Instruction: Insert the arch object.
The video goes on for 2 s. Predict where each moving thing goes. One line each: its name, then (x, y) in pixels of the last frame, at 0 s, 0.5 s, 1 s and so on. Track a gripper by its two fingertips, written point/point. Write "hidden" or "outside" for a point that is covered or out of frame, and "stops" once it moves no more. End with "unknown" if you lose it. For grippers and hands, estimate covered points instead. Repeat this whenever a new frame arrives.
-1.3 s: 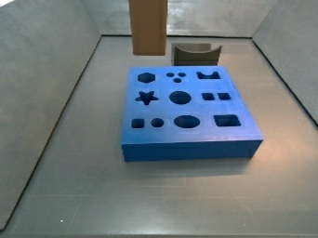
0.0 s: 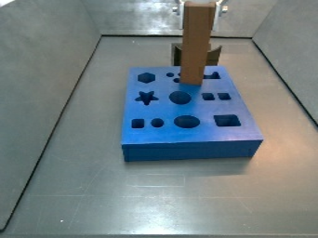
brown arch peg: (196, 42) (205, 38) (211, 36) (210, 44) (208, 51)
robot gripper: (181, 29)/(215, 30) (191, 27)/(224, 27) (198, 26)/(230, 25) (197, 32)/(228, 31) (196, 39)/(226, 38)

